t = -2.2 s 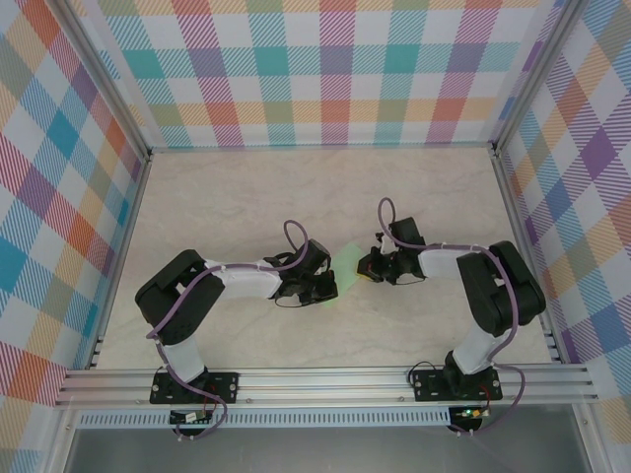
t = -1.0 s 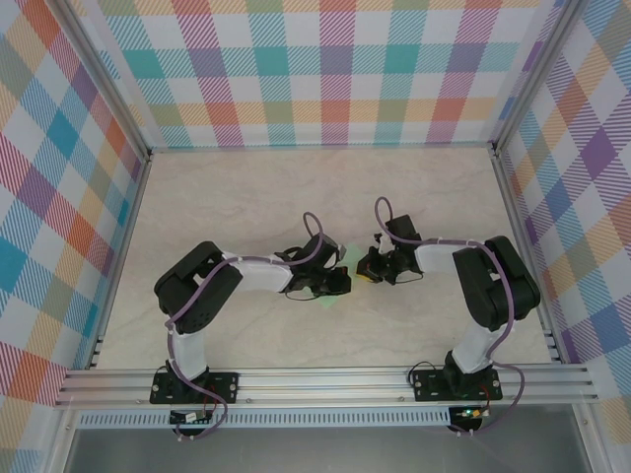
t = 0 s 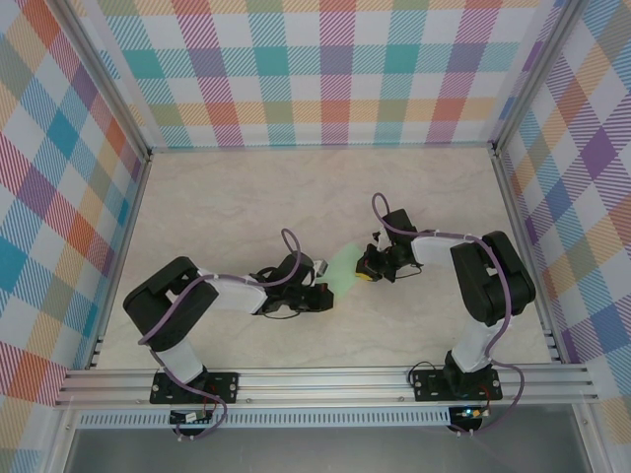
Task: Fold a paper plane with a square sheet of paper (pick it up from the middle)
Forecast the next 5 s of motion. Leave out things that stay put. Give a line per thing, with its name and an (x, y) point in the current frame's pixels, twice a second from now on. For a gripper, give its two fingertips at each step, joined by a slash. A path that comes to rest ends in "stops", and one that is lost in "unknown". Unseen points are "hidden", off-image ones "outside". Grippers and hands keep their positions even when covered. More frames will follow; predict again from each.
robot's left gripper: (333, 304)/(333, 304) (318, 313)/(318, 313) (276, 274)/(286, 272) (251, 283)/(272, 274) (253, 287)/(281, 274) (271, 286)/(298, 272) (274, 290)/(300, 277) (297, 298)/(321, 285) (312, 312)/(328, 304) stops
robot's right gripper: (358, 274)/(358, 274) (359, 272)/(359, 272) (334, 259)/(334, 259) (320, 276)/(320, 276) (325, 290)/(335, 289) (329, 264)/(355, 265) (326, 264)/(355, 265) (330, 262)/(357, 265) stops

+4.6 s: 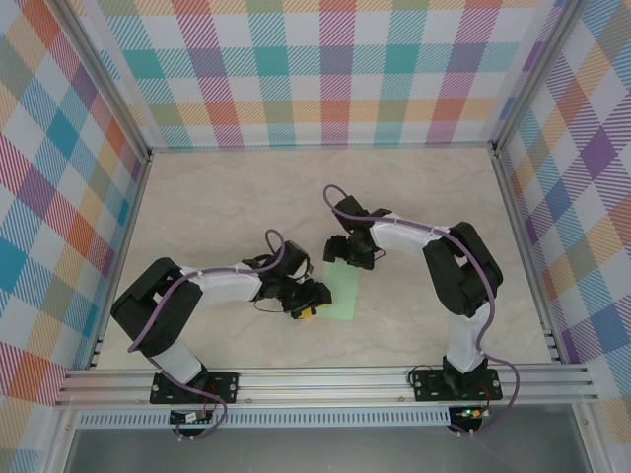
robot's left gripper: (316, 313)/(330, 306) (315, 312)/(331, 307) (316, 314)/(331, 310) (320, 315)/(335, 311) (320, 311)/(334, 309) (323, 309)/(337, 306) (326, 291)/(339, 286) (323, 307)/(333, 303) (336, 294)/(345, 290) stops
robot's right gripper: (332, 260)/(357, 265) (332, 260)/(357, 265) (332, 260)/(357, 265) (332, 260)/(357, 265) (332, 260)/(357, 265) (332, 260)/(357, 265) (332, 260)/(357, 265) (333, 260)/(357, 265) (333, 258)/(357, 265) (343, 256)/(367, 265) (355, 277)/(370, 284)

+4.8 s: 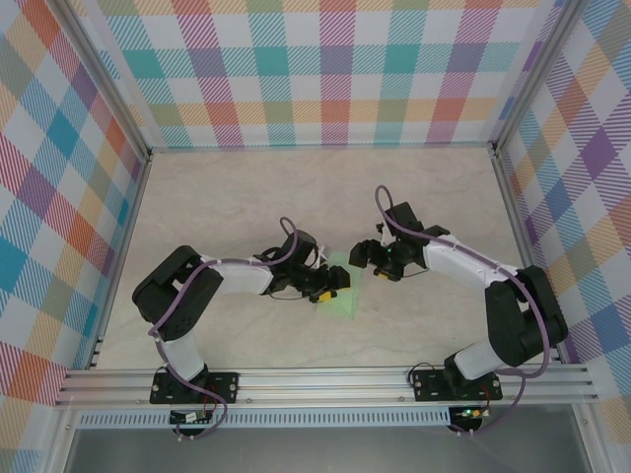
robot's right gripper: (352, 263)/(373, 272) (351, 279)/(360, 284) (350, 285)/(356, 288) (352, 287)/(353, 288) stops

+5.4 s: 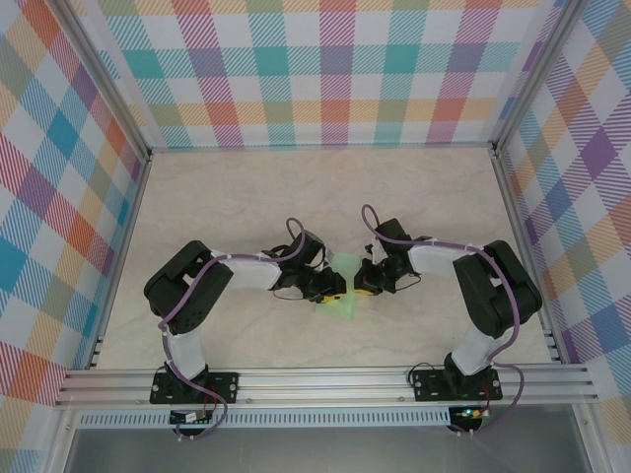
robot's right gripper: (355, 290)/(356, 290) (354, 289)/(355, 290) (352, 283)/(358, 285) (345, 299)/(348, 300) (341, 311)/(344, 312) (344, 313)/(347, 313) (340, 312)/(343, 312) (340, 311)/(343, 312) (343, 313)/(345, 313) stops

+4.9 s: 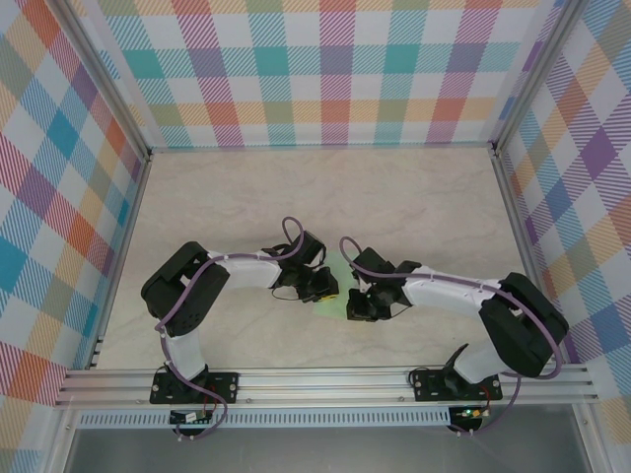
robot's left gripper: (333, 296)/(336, 295) (333, 296)/(337, 295) (334, 296)/(337, 295) (332, 293)/(335, 292) (327, 289)/(330, 287) (319, 283)/(323, 281) (321, 272)/(324, 271) (330, 283)/(332, 283) stops
robot's right gripper: (351, 318)/(353, 318) (342, 309)/(345, 309) (345, 313)/(347, 313) (347, 314)/(349, 314) (347, 314)/(349, 314) (347, 315)/(349, 315) (347, 314)/(349, 315) (347, 314)/(349, 314) (351, 315)/(354, 316) (334, 298)/(334, 298) (334, 297)/(334, 297)

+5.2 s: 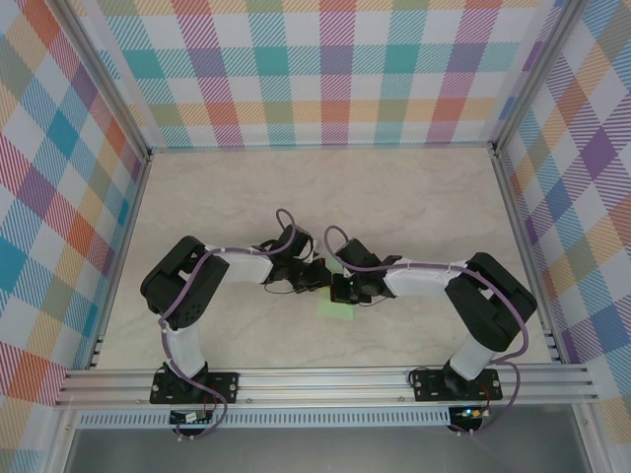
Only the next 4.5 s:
robot's right gripper: (334, 297)/(334, 297) (341, 305)/(341, 305) (343, 308)/(343, 308) (341, 309)/(342, 309) (345, 313)/(345, 313) (356, 320)/(357, 320) (339, 299)/(339, 299) (339, 302)/(339, 302) (350, 312)/(350, 312) (355, 316)/(355, 316)

